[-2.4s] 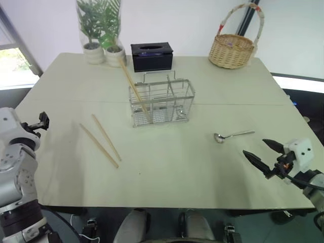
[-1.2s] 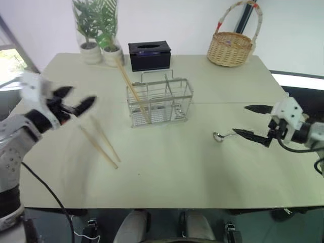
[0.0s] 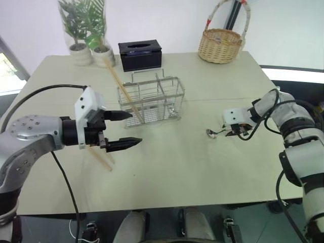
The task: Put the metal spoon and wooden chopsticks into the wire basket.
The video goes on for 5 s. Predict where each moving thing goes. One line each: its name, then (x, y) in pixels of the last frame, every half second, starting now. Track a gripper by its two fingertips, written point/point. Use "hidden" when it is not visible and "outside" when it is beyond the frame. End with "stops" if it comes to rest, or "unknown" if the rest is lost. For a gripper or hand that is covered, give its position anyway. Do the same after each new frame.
metal spoon: (226, 131) (224, 131) (215, 95) (194, 53) (171, 86) (170, 93) (173, 94) stops
wooden chopstick: (92, 149) (92, 149) (92, 149) (92, 149) (92, 149) (94, 148) (97, 146) (99, 145) (99, 145) (99, 146) (58, 95)
wooden chopstick: (100, 141) (100, 141) (100, 141) (100, 141) (100, 141) (102, 140) (104, 138) (107, 137) (107, 137) (109, 136) (106, 138)
left gripper: (142, 140)/(133, 115) (142, 131)/(132, 108) (139, 118)/(127, 96) (136, 107)/(122, 86) (134, 102)/(118, 81) (119, 103)/(102, 88) (96, 107)/(77, 103) (84, 113)/(65, 118) (91, 123)/(77, 131) (88, 128)/(84, 131) (42, 70)/(37, 72)
right gripper: (225, 136)/(223, 127) (220, 132)/(220, 130) (212, 98)/(212, 95) (192, 49)/(196, 45) (173, 67)/(183, 61) (174, 88)/(187, 73) (186, 118)/(192, 94) (194, 143)/(195, 113) (196, 137)/(202, 109) (198, 131)/(206, 105) (204, 128)/(211, 104)

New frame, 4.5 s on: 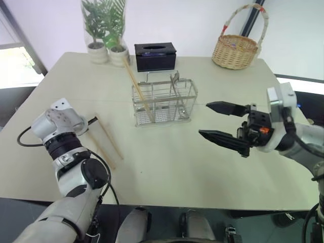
wooden chopstick: (99, 146) (58, 95) (110, 58) (138, 71) (141, 81) stops
wooden chopstick: (109, 136) (106, 138) (106, 138) (106, 138) (106, 138) (106, 138) (106, 138) (106, 138) (111, 107) (117, 69) (124, 31)
left gripper: (88, 128)/(84, 131) (42, 70)/(37, 72) (98, 23)/(94, 24) (139, 26)/(131, 27) (110, 11)/(91, 11) (92, 60)/(66, 61) (100, 99)/(80, 104) (101, 114)/(89, 120) (105, 84)/(96, 88) (111, 42)/(104, 44) (116, 0)/(112, 0)
right gripper: (198, 131)/(206, 105) (204, 128)/(211, 104) (207, 127)/(218, 105) (213, 122)/(227, 102) (209, 120)/(223, 102) (204, 128)/(215, 107) (203, 138)/(213, 117) (204, 139)/(214, 119) (204, 138)/(215, 117) (205, 136)/(216, 115) (206, 134)/(216, 113)

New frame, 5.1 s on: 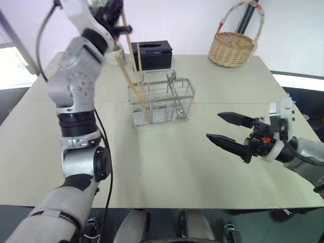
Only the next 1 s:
wooden chopstick: (130, 47) (141, 68) (150, 85)
left gripper: (121, 0)/(117, 0) (128, 21)/(113, 17) (125, 45)/(102, 33)
right gripper: (206, 135)/(217, 114) (212, 133)/(224, 113) (222, 130)/(235, 110)

